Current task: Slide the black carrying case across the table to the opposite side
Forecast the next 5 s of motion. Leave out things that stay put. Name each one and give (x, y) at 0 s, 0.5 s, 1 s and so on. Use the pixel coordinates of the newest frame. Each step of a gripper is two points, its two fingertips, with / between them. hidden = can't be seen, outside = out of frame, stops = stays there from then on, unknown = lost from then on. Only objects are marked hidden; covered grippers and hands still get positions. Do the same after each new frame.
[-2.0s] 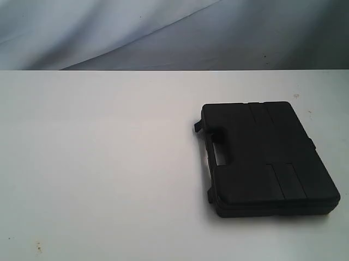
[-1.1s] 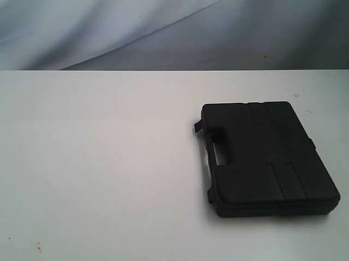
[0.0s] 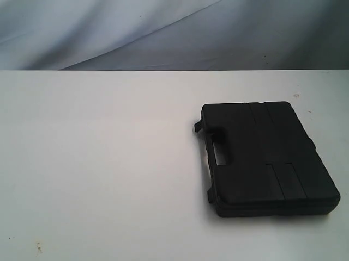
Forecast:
robot's right gripper: outside outside outside outside (252, 96)/(252, 96) (210, 122)/(210, 122) (215, 136)/(215, 136) (210, 140)/(224, 140) (208, 149)/(223, 150) (205, 151)/(218, 151) (206, 158)/(214, 158)

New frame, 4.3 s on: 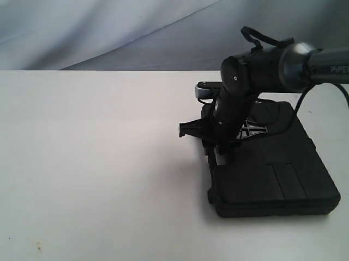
black carrying case: (267, 159) (265, 160) (262, 161) (260, 163) (237, 161) (209, 153) (202, 151) stops
robot's right gripper: (205, 152)/(220, 152) (205, 157)/(217, 158) (206, 158)/(213, 158) (198, 156)/(205, 157) (180, 155)/(187, 156) (152, 149)/(159, 150) (149, 148)/(156, 149) (143, 148)/(159, 149) (144, 144)/(160, 145) (147, 124)/(165, 125) (134, 119)/(134, 119)

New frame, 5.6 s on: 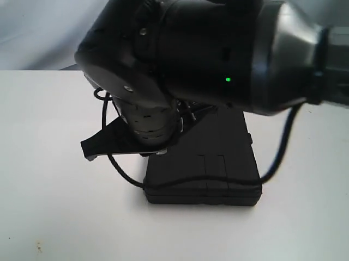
robot's right gripper: (155, 144)/(155, 144) (200, 147)/(200, 147) (266, 155)/(266, 155) (322, 175)/(322, 175) outside outside outside outside outside stops

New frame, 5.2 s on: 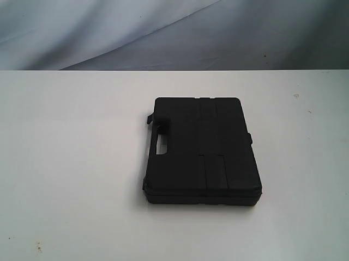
robot's left gripper: outside outside outside outside outside (17, 84)/(17, 84) (69, 78)/(69, 78) (133, 90)/(133, 90) (134, 124)/(134, 124) (153, 120)/(159, 120) (150, 132)/(162, 132)

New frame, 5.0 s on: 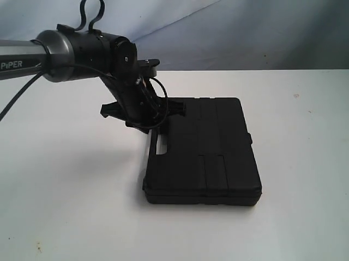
black carrying case: (202, 151) (202, 151) (202, 151) (202, 151) (200, 152) (190, 153) (177, 150) (158, 145) (131, 143) (111, 143) (101, 143)
robot's left gripper: (150, 132)/(162, 132) (150, 142)/(163, 142) (152, 143)/(164, 143) (154, 142)/(162, 142) (155, 141)/(163, 141) (142, 142)/(150, 142) (132, 141)/(139, 140) (118, 140)/(125, 139) (88, 140)/(96, 138) (70, 141)/(78, 139) (62, 141)/(70, 139)

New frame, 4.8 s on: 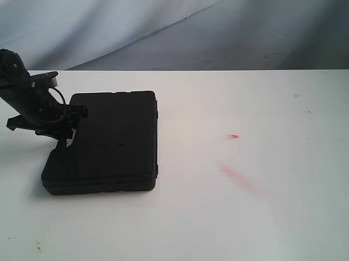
black carrying case: (105, 143) (94, 142) stops
robot's left gripper: (64, 141)/(71, 139) (53, 141)/(60, 140) (53, 141)/(60, 140) (36, 147)/(63, 144) (31, 132)/(59, 129) (23, 116)/(37, 115) (14, 118)/(14, 118) outside outside outside outside

